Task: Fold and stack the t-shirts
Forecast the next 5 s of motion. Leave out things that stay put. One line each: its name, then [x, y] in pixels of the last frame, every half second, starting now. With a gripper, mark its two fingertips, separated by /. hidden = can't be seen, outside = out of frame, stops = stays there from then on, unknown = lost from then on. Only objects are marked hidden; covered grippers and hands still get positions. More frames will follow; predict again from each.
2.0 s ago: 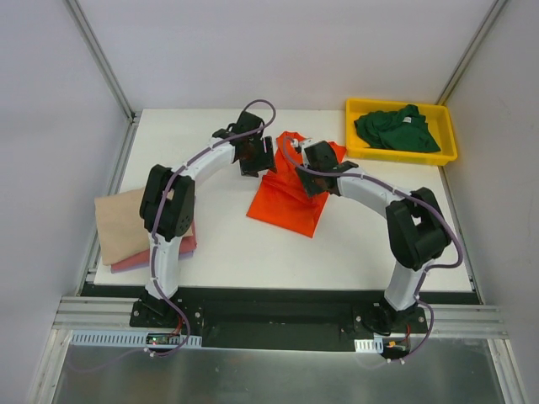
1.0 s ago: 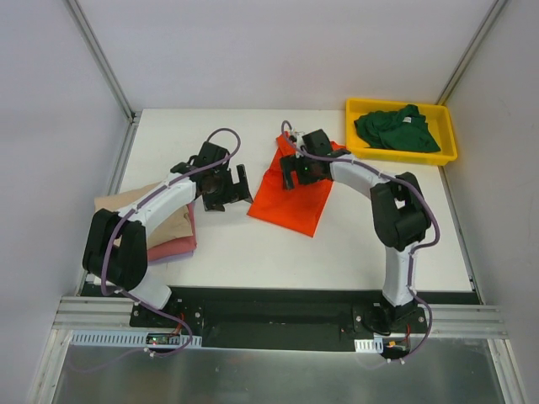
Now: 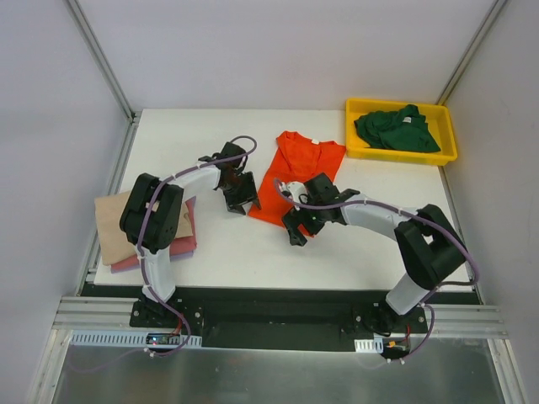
orange t-shirt: [297, 184] [298, 185] [297, 187] [296, 189] [278, 216] [265, 239] [268, 238] [270, 236] [270, 236] [275, 235] [286, 233]
robot's left gripper: [246, 212]/[260, 206] [251, 213]/[257, 211] [252, 214]/[253, 214] [248, 215]/[249, 215] [225, 217]/[226, 216] [217, 207]/[218, 207] [247, 192]/[248, 191] [258, 195]/[268, 193] [246, 190]/[274, 184] [271, 206]/[296, 201] [266, 210]/[291, 205]
robot's right gripper: [291, 242]/[307, 226] [292, 244]/[309, 227] [298, 246]/[313, 231] [303, 237]/[304, 236] [273, 259]/[273, 259] [261, 257]/[261, 257] [292, 242]/[292, 242] [302, 241]/[308, 241] [295, 238]/[315, 234] [280, 246]/[301, 242] [292, 225]/[315, 224]

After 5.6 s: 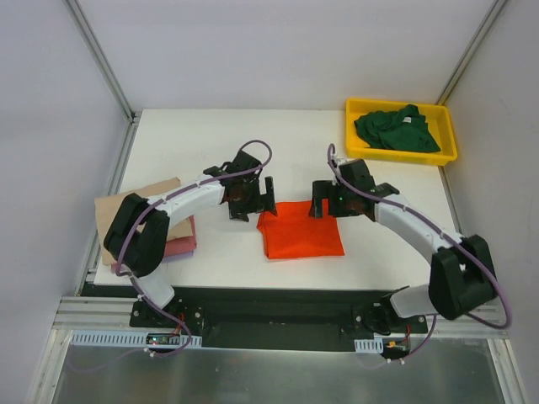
orange t-shirt: [301, 230] [303, 229] [310, 229] [284, 224] [218, 214] [187, 204] [173, 200] [161, 207] [156, 211] [151, 212] [147, 213]
robot's left gripper: [249, 219]/[276, 214] [265, 226]/[287, 221] [278, 224]/[287, 223] [261, 213]/[262, 213] [200, 194]/[201, 195] [174, 182]/[176, 182] [164, 177]/[166, 177] [143, 188]/[145, 189] [124, 193]/[127, 193] [94, 186]/[129, 189] [127, 201]/[155, 182]
robot's right gripper: [310, 214]/[335, 212] [336, 226]/[364, 229] [361, 221]/[391, 228] [371, 222]/[402, 229] [371, 222]/[402, 229] [370, 223]/[401, 229] [369, 224]/[400, 230] [368, 225]/[399, 231] stops

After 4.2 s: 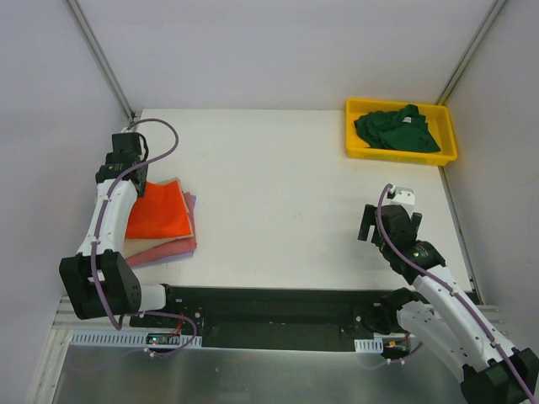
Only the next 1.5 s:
orange t-shirt: [154, 211] [150, 212] [147, 215] [147, 220]
robot's left gripper: [108, 189]/[127, 192] [103, 180]/[139, 174] [145, 238]/[166, 215] [148, 232]/[164, 206]

